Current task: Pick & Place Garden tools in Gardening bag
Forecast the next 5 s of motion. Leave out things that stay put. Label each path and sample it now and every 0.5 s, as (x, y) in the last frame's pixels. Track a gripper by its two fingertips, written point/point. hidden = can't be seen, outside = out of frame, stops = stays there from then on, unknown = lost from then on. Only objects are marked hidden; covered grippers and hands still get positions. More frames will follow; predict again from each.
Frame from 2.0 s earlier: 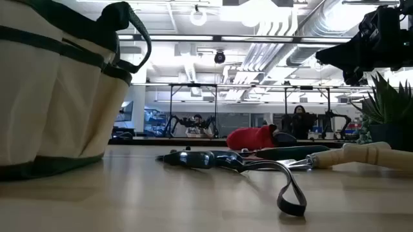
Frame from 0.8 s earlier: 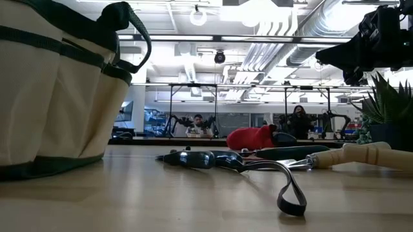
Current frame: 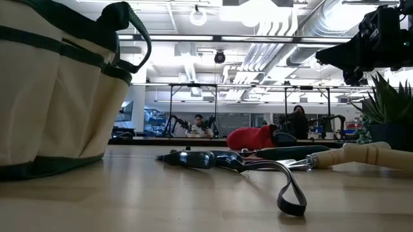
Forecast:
robot's left gripper: (107, 50)/(107, 50) (107, 49)/(107, 49) (109, 40)/(109, 40) outside outside outside outside outside outside outside (105, 6)/outside
robot's right gripper: (316, 58)/(316, 58) (316, 57)/(316, 57) (322, 26)/(322, 26) (333, 1)/(331, 6) outside outside outside outside outside outside outside

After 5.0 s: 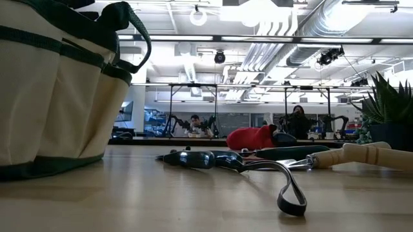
green spray bottle: hidden hidden hidden hidden hidden hidden hidden hidden hidden (322, 7) (189, 4)
wooden-handled garden tool: (383, 157) (383, 157) (383, 157) (383, 157) (383, 157) (383, 157) (383, 157) (383, 157) (391, 159) (399, 161) hidden
robot's left gripper: (105, 6)/outside (105, 6)/outside (106, 9)/outside (105, 6)/outside (105, 6)/outside (105, 6)/outside (105, 6)/outside outside outside outside outside

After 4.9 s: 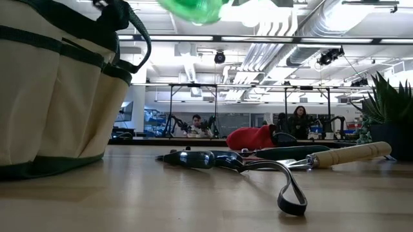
green spray bottle: (190, 4) (183, 3) (176, 2) (168, 2) (162, 3) (159, 2) (156, 0) hidden hidden (79, 6) (87, 16)
robot's left gripper: outside outside outside outside outside outside outside outside outside outside (118, 7)/outside

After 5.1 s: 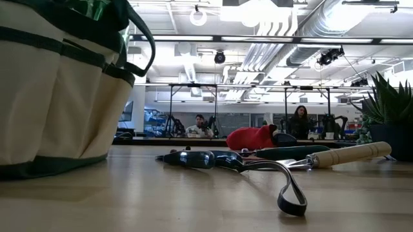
beige and green gardening bag: (59, 89) (58, 89) (58, 89) (62, 89) (63, 87) (60, 80) (61, 81) (65, 87) stops
green spray bottle: (89, 18) (80, 16) (74, 19) (79, 32) (78, 37) (68, 40) hidden hidden hidden hidden hidden
robot's left gripper: (119, 6)/outside outside outside (113, 22)/(119, 12) (110, 36)/(115, 28) (106, 53)/(111, 45) (104, 56)/(114, 38) (105, 44)/(117, 24) outside outside outside
robot's right gripper: outside outside outside outside outside outside outside outside outside outside (289, 37)/(287, 40)

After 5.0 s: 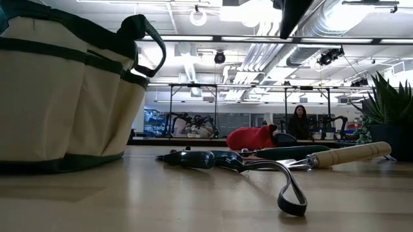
wooden-handled metal trowel: (328, 159) (328, 159) (328, 159) (328, 159) (328, 159) (328, 159) (328, 159) (327, 159) (325, 159) (323, 159) (319, 159)
robot's right gripper: (289, 37)/(287, 40) (312, 89)/(305, 89) (313, 110)/(306, 113) (272, 114)/(270, 114) (274, 115)/(274, 116) (297, 142)/(296, 142) (292, 140)/(291, 140) (289, 140)/(288, 140) (300, 158)/(298, 157) (297, 158)/(297, 158) (292, 156)/(292, 155)

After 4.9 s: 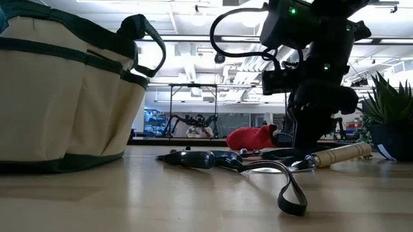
dark green pruning shears: (288, 154) (279, 128) (275, 40) (266, 4) (255, 6) (251, 13) (263, 12) (276, 1) hidden (393, 2) (391, 3)
robot's right gripper: (293, 157)/(293, 156) (278, 125)/(279, 124) (273, 21)/(274, 21) (264, 9)/(265, 9) (253, 13)/(253, 12) (254, 22)/(254, 22) outside outside outside outside outside

